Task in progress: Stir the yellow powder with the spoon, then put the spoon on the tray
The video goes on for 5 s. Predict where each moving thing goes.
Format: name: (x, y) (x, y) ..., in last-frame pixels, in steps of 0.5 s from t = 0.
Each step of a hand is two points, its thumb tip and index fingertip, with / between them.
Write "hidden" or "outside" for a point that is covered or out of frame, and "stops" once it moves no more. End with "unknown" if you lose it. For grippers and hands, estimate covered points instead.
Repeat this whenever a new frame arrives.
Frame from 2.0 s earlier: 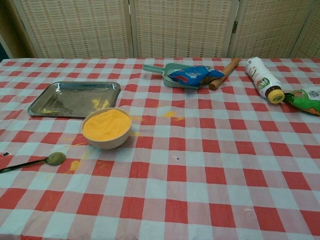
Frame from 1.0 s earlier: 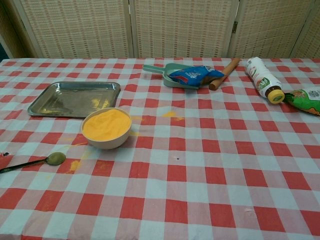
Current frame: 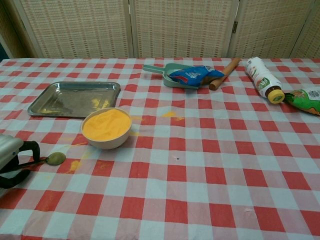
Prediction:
dark long-handled spoon: (35, 163) (34, 164) (34, 162) (34, 162) (41, 155) (55, 136) (80, 115) (92, 108) (103, 116) (100, 118) (98, 119)
left robot hand: (28, 172)/(37, 160) (35, 166)/(38, 161) (35, 165)/(36, 161) (36, 165)/(36, 161) (43, 158)/(43, 154) (56, 139)/(56, 135) (79, 118)/(79, 113) (88, 107)/(89, 103) (101, 112)/(102, 107) (98, 119)/(101, 113) (95, 119)/(110, 101)

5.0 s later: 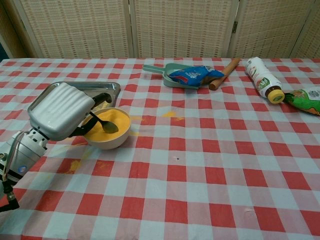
left robot hand: (95, 119)/(110, 101) (94, 119)/(113, 92) (82, 121)/(102, 91) (71, 109)/(81, 97) (67, 106)/(78, 97) (77, 101)/(86, 97) (73, 108)/(79, 106) (71, 109)/(75, 109) (71, 110)/(74, 109) stops

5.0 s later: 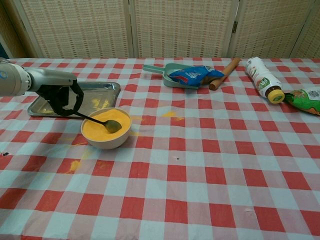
dark long-handled spoon: (98, 121) (102, 122) (97, 116) (85, 115) (85, 122) (88, 117) (90, 112) (91, 117) (87, 121) (88, 110) (93, 99)
left robot hand: (74, 112)/(75, 110) (74, 112)/(77, 111) (67, 106)/(70, 104) (55, 102)/(58, 100) (55, 107)/(58, 105) (63, 101)/(65, 99) (64, 96)/(67, 94) (62, 100)/(64, 99) (58, 104)/(61, 102) (62, 93)/(64, 91) (65, 85)/(67, 83)

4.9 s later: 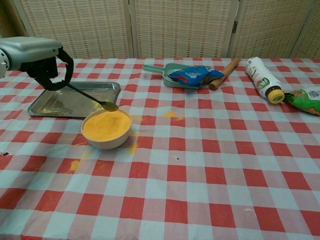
dark long-handled spoon: (93, 98) (95, 101) (94, 112) (96, 109) (99, 107) (98, 112) (94, 121) (87, 125) (87, 121) (91, 113) (93, 105)
left robot hand: (64, 83)/(66, 82) (67, 89)/(70, 87) (65, 101)/(68, 100) (66, 96)/(69, 94) (70, 96)/(73, 94) (69, 104)/(72, 101) (63, 112)/(66, 109) (58, 112)/(61, 110) (61, 107)/(64, 105) (65, 97)/(68, 95) (64, 91)/(66, 89)

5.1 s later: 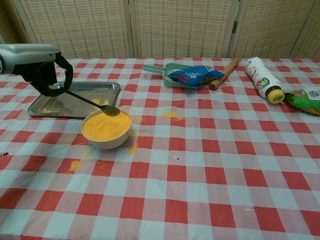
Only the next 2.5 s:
dark long-handled spoon: (93, 104) (88, 87) (80, 81) (86, 96) (89, 98) (89, 98)
left robot hand: (63, 90)/(66, 89) (58, 79)/(61, 77) (52, 77)/(54, 75) (60, 92)/(64, 86) (63, 91)/(73, 68) outside

